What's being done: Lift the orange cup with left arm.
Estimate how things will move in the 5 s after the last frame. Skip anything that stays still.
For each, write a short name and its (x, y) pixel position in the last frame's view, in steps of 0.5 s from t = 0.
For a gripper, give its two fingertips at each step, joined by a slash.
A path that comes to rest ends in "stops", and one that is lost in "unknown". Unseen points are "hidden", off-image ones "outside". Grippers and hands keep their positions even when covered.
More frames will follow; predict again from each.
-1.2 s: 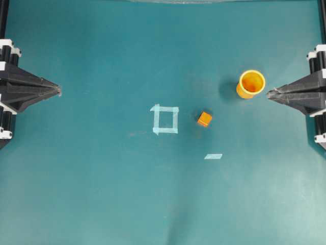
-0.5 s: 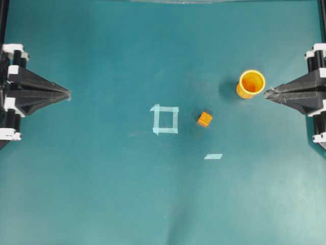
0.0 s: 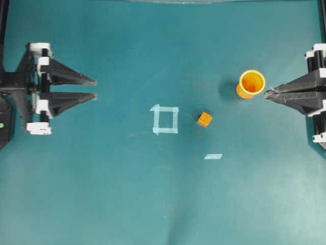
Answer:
orange cup: (251, 84) (251, 84) (251, 84) (251, 84) (251, 84) (251, 84) (252, 85) (254, 87) (258, 85) (263, 79) (268, 74)
left gripper: (96, 83)/(96, 96) (134, 81)/(135, 99) (171, 79)/(174, 102) (209, 77)/(213, 106) (221, 77)/(225, 104) (233, 77)/(237, 103) (246, 77)/(250, 103) (253, 79)/(257, 104) (258, 77)/(262, 101) (263, 72)/(268, 95) (269, 66)/(274, 90)
right gripper: (264, 93)/(264, 97) (264, 93)/(264, 97) (263, 94)/(263, 98) (262, 94)/(262, 98) (262, 95)/(262, 98) (261, 95)/(261, 99) (260, 95)/(260, 99) stops

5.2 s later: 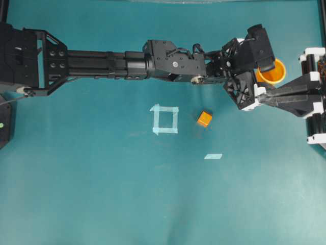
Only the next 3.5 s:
orange cup: (270, 72) (273, 65) (275, 60) (275, 58) stops
left gripper: (271, 64)/(276, 88) (274, 58)/(279, 82) (276, 53)/(281, 76) (276, 52)/(281, 75) stops

